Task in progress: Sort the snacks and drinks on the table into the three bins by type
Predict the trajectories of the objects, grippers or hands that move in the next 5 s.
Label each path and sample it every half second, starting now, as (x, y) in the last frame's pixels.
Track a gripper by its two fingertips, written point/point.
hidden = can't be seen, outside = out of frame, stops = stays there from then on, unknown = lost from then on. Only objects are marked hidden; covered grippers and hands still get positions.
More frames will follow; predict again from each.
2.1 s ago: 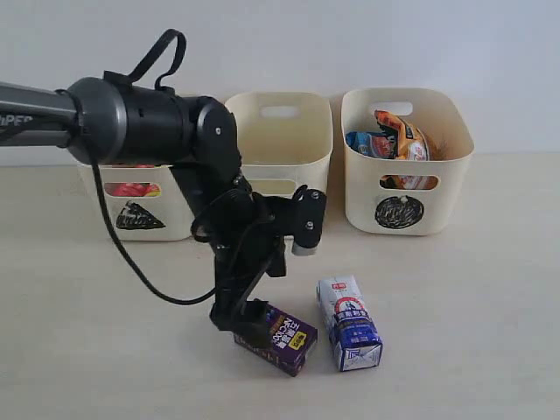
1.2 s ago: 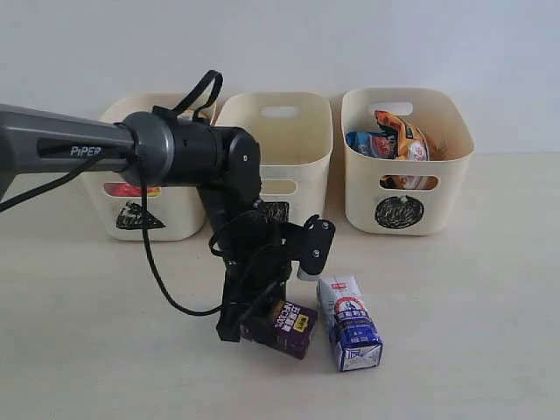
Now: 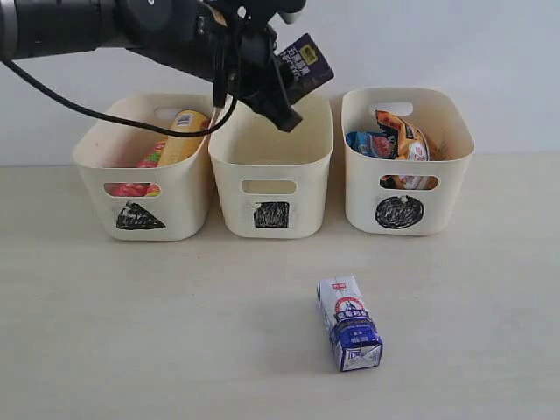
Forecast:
purple juice carton: (300, 72) (289, 172) hidden hidden hidden hidden hidden hidden hidden hidden hidden
blue and white milk carton: (349, 323) (349, 323) (349, 323) (349, 323) (349, 323) (349, 323) (349, 323) (349, 323) (347, 325) (326, 328) (314, 233)
robot's left gripper: (279, 72)/(300, 97) (249, 97)/(290, 135) (256, 104)/(262, 110) (262, 160)/(264, 162) (314, 194)/(317, 197) (333, 244)/(350, 250) (302, 299)/(389, 331) (308, 309)/(391, 334) (310, 313)/(379, 335) (315, 321)/(350, 336) (312, 217)/(347, 235)

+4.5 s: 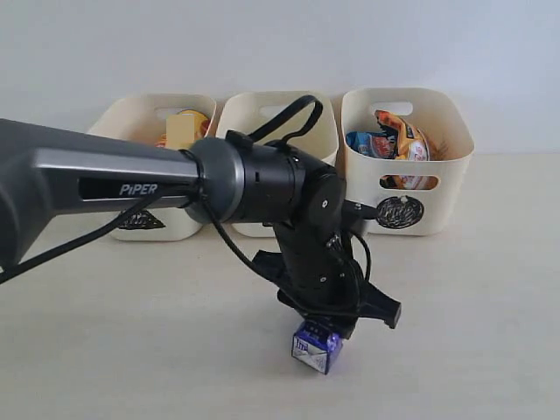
blue and white milk carton: (326, 328) (314, 233) (278, 94) (268, 107) (280, 166) (286, 167) stops
robot's left gripper: (315, 321)/(350, 336) (312, 217)/(347, 235) (266, 88)/(299, 98) (253, 82)/(296, 94) (241, 97)/(244, 99) (185, 129)/(188, 130) (131, 165)/(134, 166) (98, 221)/(102, 223) (31, 241)/(35, 242) outside outside

